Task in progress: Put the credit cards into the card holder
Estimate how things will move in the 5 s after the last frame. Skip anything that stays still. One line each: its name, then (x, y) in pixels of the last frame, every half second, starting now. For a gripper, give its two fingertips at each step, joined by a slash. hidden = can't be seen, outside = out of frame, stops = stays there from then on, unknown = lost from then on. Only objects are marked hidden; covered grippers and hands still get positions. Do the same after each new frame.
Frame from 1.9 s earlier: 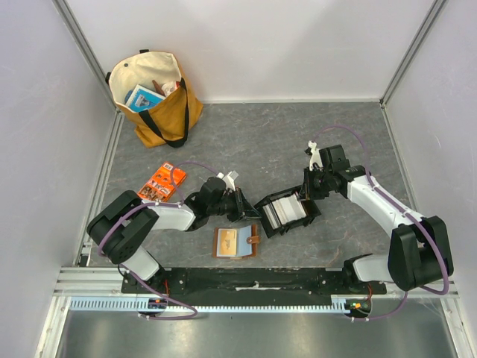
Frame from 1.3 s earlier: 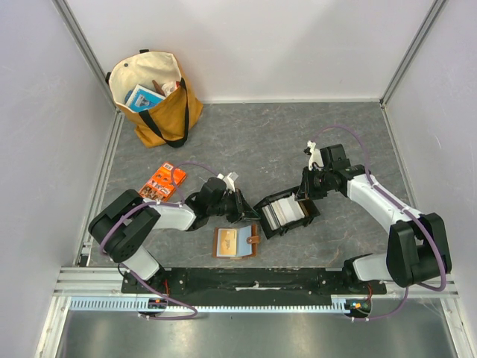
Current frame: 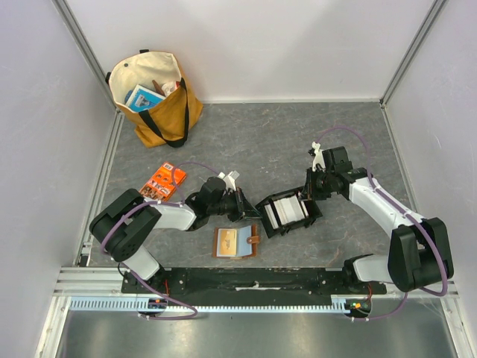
black tray of cards: (289, 212) (290, 212) (290, 213) (289, 212) (288, 212) (286, 212) (286, 212) (286, 212) (285, 209) (283, 204) (281, 201)
robot's left gripper: (261, 216)/(261, 216) (261, 216)/(262, 215) (270, 209)/(270, 209) (261, 213)/(264, 212) (261, 228)/(264, 227) (265, 233)/(268, 232) (263, 226)/(266, 225) (263, 226)/(265, 224) (261, 221)/(263, 220) (260, 218)/(262, 217) (254, 207)/(256, 206)
robot's right gripper: (300, 198)/(300, 198) (298, 199)/(301, 200) (294, 202)/(301, 202) (286, 204)/(302, 201) (283, 203)/(297, 200) (274, 201)/(283, 199) (276, 200)/(284, 198) (276, 202)/(288, 199) (274, 201)/(287, 197) (272, 196)/(287, 192) (282, 204)/(297, 201)

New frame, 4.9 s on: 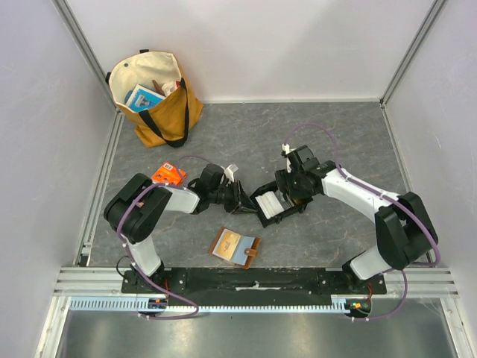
robot's left gripper: (255, 210)/(257, 209) (254, 205)/(256, 204) (255, 203)/(257, 202) (256, 202)/(257, 202) stops
robot's right gripper: (280, 201)/(297, 197) (290, 205)/(292, 204) (284, 202)/(292, 200) (269, 202)/(281, 201) (270, 202)/(276, 202) (270, 201)/(276, 201) (266, 200)/(275, 200) (270, 200)/(275, 200) (274, 197)/(274, 197) (271, 196)/(280, 197) (269, 198)/(275, 199)

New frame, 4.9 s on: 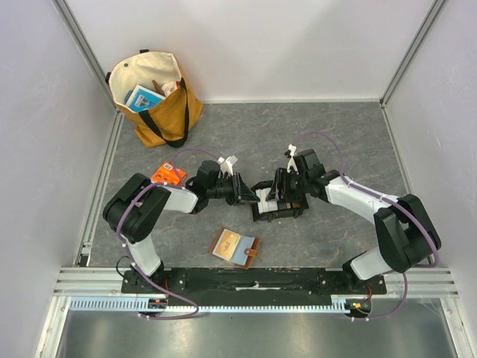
robot's right gripper: (267, 199)/(278, 200) (273, 196)/(275, 196) (275, 195)/(276, 195) (274, 197)/(275, 197) (275, 199)/(275, 199) (275, 199)/(275, 199) (275, 200)/(275, 200) (274, 201)/(275, 201) stops

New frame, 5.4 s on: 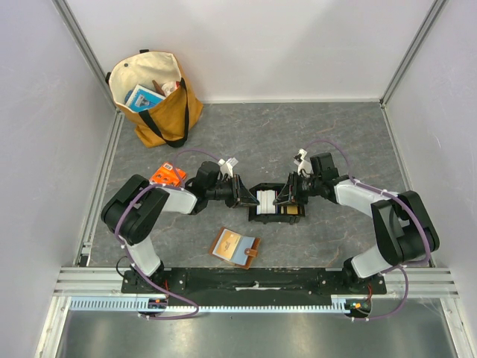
robot's right gripper: (274, 203)/(276, 203) (275, 201)/(275, 201) (282, 202)/(282, 202) (275, 198)/(275, 198) (276, 198)/(277, 198) (268, 199)/(276, 201) (270, 199)/(274, 200) (274, 198)/(274, 198) (268, 195)/(277, 197) stops

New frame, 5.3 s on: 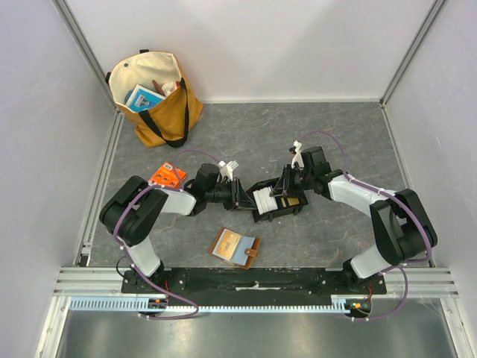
robot's right gripper: (271, 195)/(272, 195) (271, 193)/(271, 193) (270, 193)/(271, 194) (266, 197)/(266, 197) (271, 186)/(278, 187) (277, 183)/(287, 184) (264, 194)/(274, 195) (266, 194)/(272, 194) (266, 195)/(267, 196) (270, 188)/(278, 189) (276, 190)/(286, 190)

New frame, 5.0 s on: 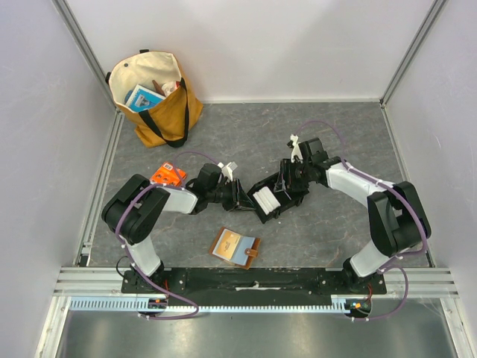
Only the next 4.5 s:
robot's right gripper: (276, 190)/(286, 190) (273, 194)/(277, 194) (269, 196)/(277, 197) (268, 195)/(275, 195) (268, 193)/(277, 194) (263, 196)/(276, 195) (264, 193)/(277, 192) (268, 193)/(278, 193) (275, 192)/(277, 192) (269, 195)/(273, 195)

